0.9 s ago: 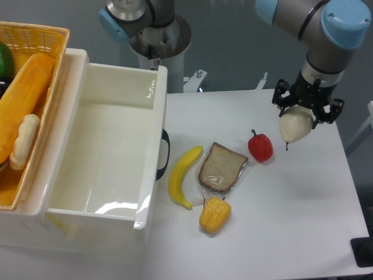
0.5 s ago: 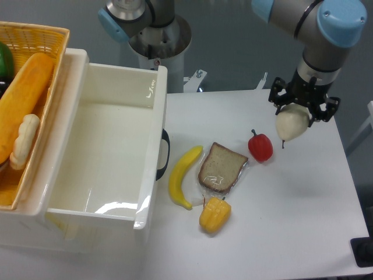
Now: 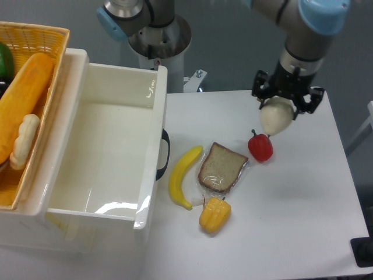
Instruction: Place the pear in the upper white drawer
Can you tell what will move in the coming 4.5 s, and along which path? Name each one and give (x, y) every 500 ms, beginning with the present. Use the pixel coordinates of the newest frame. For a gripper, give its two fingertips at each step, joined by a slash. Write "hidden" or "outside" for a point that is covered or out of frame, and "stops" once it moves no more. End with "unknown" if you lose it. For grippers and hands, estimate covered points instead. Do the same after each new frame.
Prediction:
pale cream pear: (276, 117) (229, 108) (184, 106) (150, 123) (128, 136) (117, 143) (122, 150) (133, 157) stops
gripper: (283, 114)/(276, 112) (247, 100)/(240, 98) (181, 101)/(175, 99) (152, 121)/(146, 119) (134, 137)/(127, 134) (130, 144)/(113, 135) (134, 145)/(101, 128) (143, 141)/(107, 125) (195, 131)/(156, 121) (251, 119)/(211, 117)

